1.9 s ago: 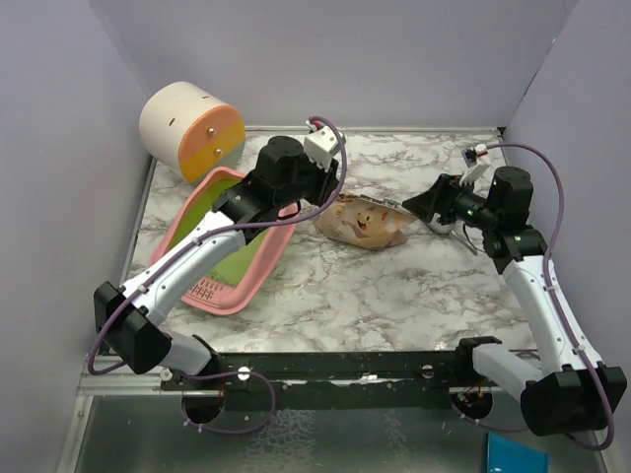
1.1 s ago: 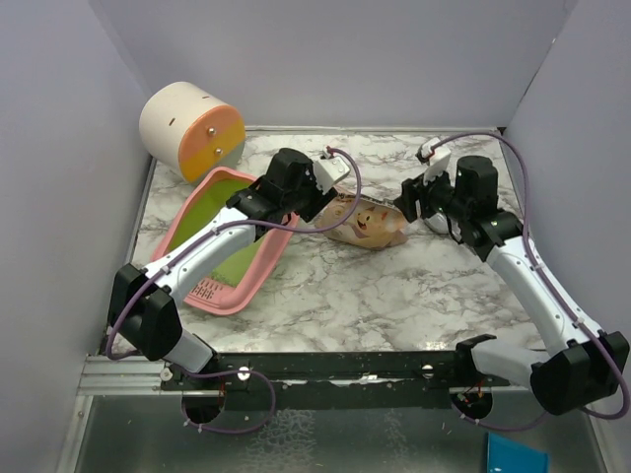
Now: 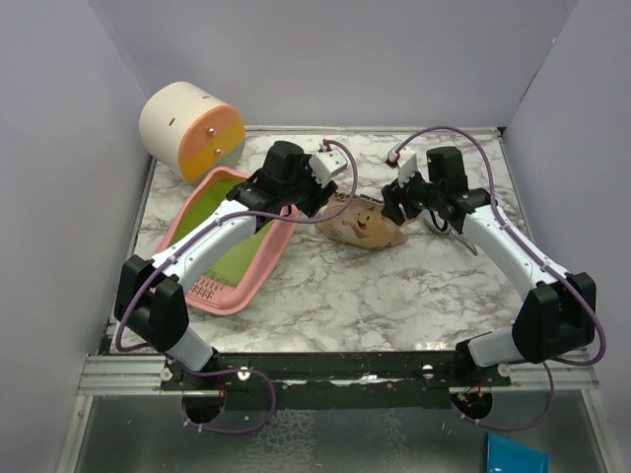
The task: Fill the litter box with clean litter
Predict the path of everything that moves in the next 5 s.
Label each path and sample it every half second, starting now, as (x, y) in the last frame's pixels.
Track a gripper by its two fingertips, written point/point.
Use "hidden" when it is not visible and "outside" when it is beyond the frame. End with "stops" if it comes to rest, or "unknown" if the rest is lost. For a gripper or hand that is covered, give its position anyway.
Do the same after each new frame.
tan paper litter bag: (364, 221) (365, 217) (365, 214) (365, 214) (365, 214) (365, 214) (365, 205) (361, 205) stops
long grey bag clip: (370, 199) (389, 189) (411, 227) (399, 284) (388, 303) (383, 306) stops
robot's left gripper: (317, 187)/(328, 201) (314, 183)/(325, 196) (300, 138)/(315, 142) (311, 171)/(324, 167) (311, 178)/(326, 173) (320, 179)/(333, 173) (344, 175)/(348, 170) (344, 179)/(344, 179) (334, 168)/(335, 169) (342, 174)/(343, 174) (342, 170)/(342, 171)
robot's right gripper: (382, 212)/(396, 197) (394, 196)/(396, 195) (422, 218)/(424, 217) (405, 291)/(407, 291) (392, 288)/(403, 292) (401, 258)/(413, 261) (402, 255)/(415, 258) (401, 225)/(415, 227) (391, 194)/(406, 191) (419, 182)/(436, 182) (398, 195)/(408, 196)

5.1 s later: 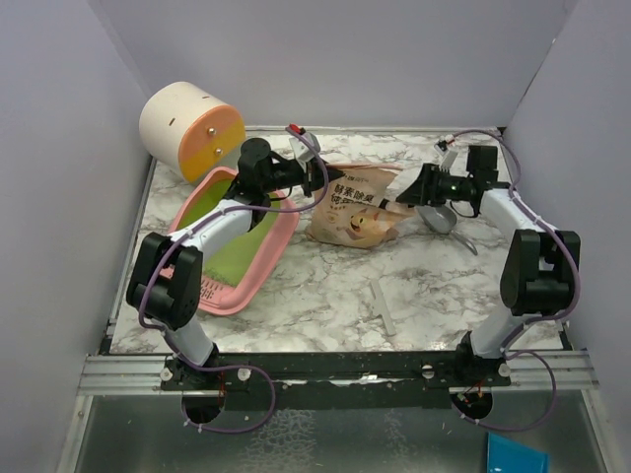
robot's left gripper: (342, 169)/(342, 170) (343, 160)/(344, 160) (348, 163)/(348, 163) (347, 165)/(347, 166) (347, 165)/(347, 166) (344, 173)/(344, 173) (344, 175)/(344, 176) (337, 161)/(339, 168) (320, 150)/(323, 155) (290, 183)/(291, 184) (284, 206)/(286, 207)
robot's right gripper: (396, 199)/(405, 200) (400, 210)/(400, 210) (401, 195)/(408, 193) (393, 200)/(400, 197) (385, 208)/(389, 206) (392, 192)/(393, 192) (405, 182)/(407, 182) (415, 158)/(418, 159) (435, 145)/(464, 157) (458, 200)/(477, 212) (450, 222)/(462, 230)

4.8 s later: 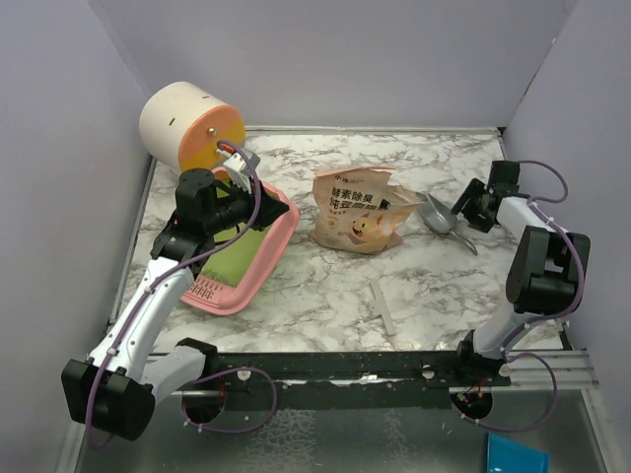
metal scoop: (444, 221) (452, 204) (460, 187) (447, 183) (430, 183) (386, 194) (353, 209) (340, 219) (332, 228) (336, 219) (340, 199)
robot's left gripper: (288, 205)/(289, 206) (282, 207)/(287, 210) (290, 203)/(297, 209) (293, 217)/(300, 227) (289, 223)/(298, 230) (291, 203)/(300, 209) (289, 208)/(299, 214) (300, 208)/(309, 213) (306, 214)/(307, 215) (310, 221)/(310, 221) (308, 203)/(308, 202)
robot's right gripper: (453, 213)/(469, 224) (454, 228)/(455, 229) (478, 177)/(480, 178) (464, 212)/(465, 213) (463, 190)/(464, 190) (365, 206)/(366, 205) (372, 202)/(374, 202) (352, 216)/(354, 215) (350, 217)/(352, 216) (369, 204)/(401, 195) (332, 124)/(363, 114)

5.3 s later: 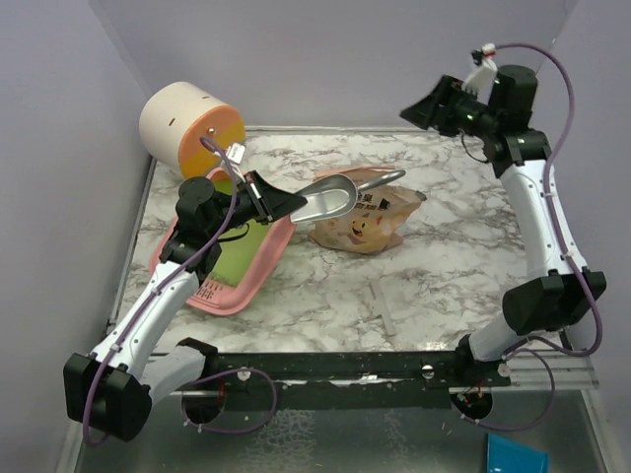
metal scoop: (340, 196) (347, 193) (354, 197) (365, 201) (378, 191) (391, 175) (404, 160) (436, 158) (428, 180) (421, 194) (422, 196)
robot's left gripper: (306, 198)/(306, 198) (314, 193)/(315, 193) (324, 198)/(324, 197) (340, 199)/(341, 199) (342, 199)/(343, 199) (344, 197)/(349, 197) (325, 165)/(343, 177) (333, 174)/(342, 186) (335, 186)/(335, 186) (331, 176)/(340, 187) (340, 160)/(352, 180)
robot's right gripper: (398, 114)/(415, 118) (410, 172)/(415, 165) (406, 174)/(411, 171) (403, 189)/(406, 186) (403, 191)/(405, 189) (405, 191)/(407, 191) (430, 159)/(434, 159) (460, 156)/(467, 157) (446, 171)/(453, 171) (440, 184)/(446, 184) (444, 190)/(451, 190)

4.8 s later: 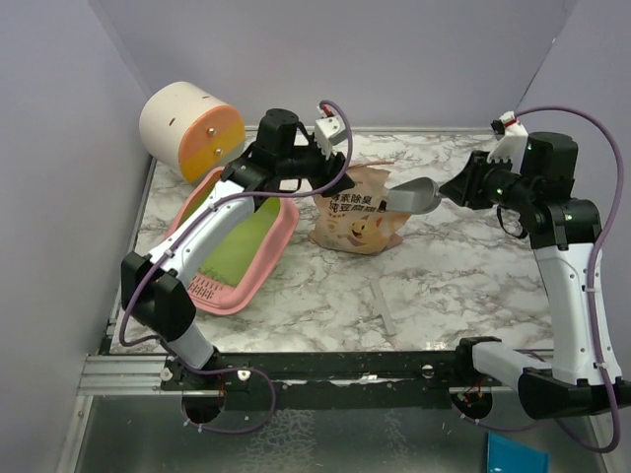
tan paper litter bag: (358, 211) (357, 210) (356, 214) (355, 217) (355, 218) stops
metal scoop: (422, 195) (423, 199) (425, 194) (428, 190) (419, 193) (407, 196) (403, 201) (402, 206) (397, 209) (392, 211) (385, 212)
robot's left gripper: (345, 168)/(353, 182) (343, 154)/(353, 177) (348, 183)/(348, 183) (341, 192)/(342, 193) (354, 197)/(354, 198) (352, 200)/(352, 201) (352, 200)/(353, 200) (351, 207)/(351, 208) (352, 213)/(352, 213) (356, 209)/(356, 209) (358, 207)/(359, 209)
robot's right gripper: (443, 188)/(449, 187) (444, 191)/(451, 191) (445, 186)/(451, 186) (448, 183)/(455, 183) (439, 185)/(446, 185) (412, 189)/(418, 188) (424, 192)/(431, 191) (409, 195)/(416, 194) (396, 204)/(403, 202) (392, 204)/(400, 202) (383, 205)/(390, 204)

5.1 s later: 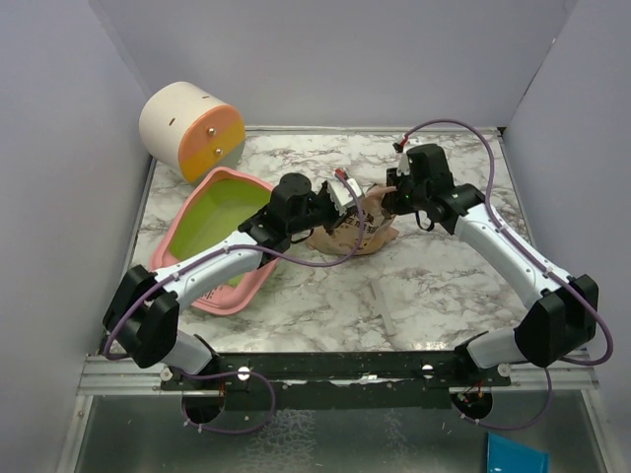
tan paper litter bag: (354, 222) (352, 221) (348, 221) (345, 222) (344, 222) (343, 222) (342, 221) stops
metal scoop: (384, 212) hidden hidden hidden hidden hidden (366, 218) (386, 210) (395, 205) (397, 206) (399, 215)
robot's left gripper: (359, 206)/(360, 209) (366, 196)/(369, 200) (365, 198)/(366, 201) (367, 201)/(368, 202) (365, 199)/(366, 201) (364, 199)/(365, 201) (355, 197)/(356, 198) (353, 195)/(354, 197) (351, 193)/(353, 195) (348, 195)/(349, 197) (348, 198)/(349, 199)
robot's right gripper: (382, 206)/(389, 204) (378, 213)/(385, 212) (367, 211)/(373, 210) (367, 216)/(372, 215) (364, 218)/(368, 219) (367, 222)/(370, 223) (372, 213)/(374, 216) (401, 207)/(402, 210) (413, 206)/(414, 208) (416, 207)/(418, 208) (417, 219)/(419, 220)

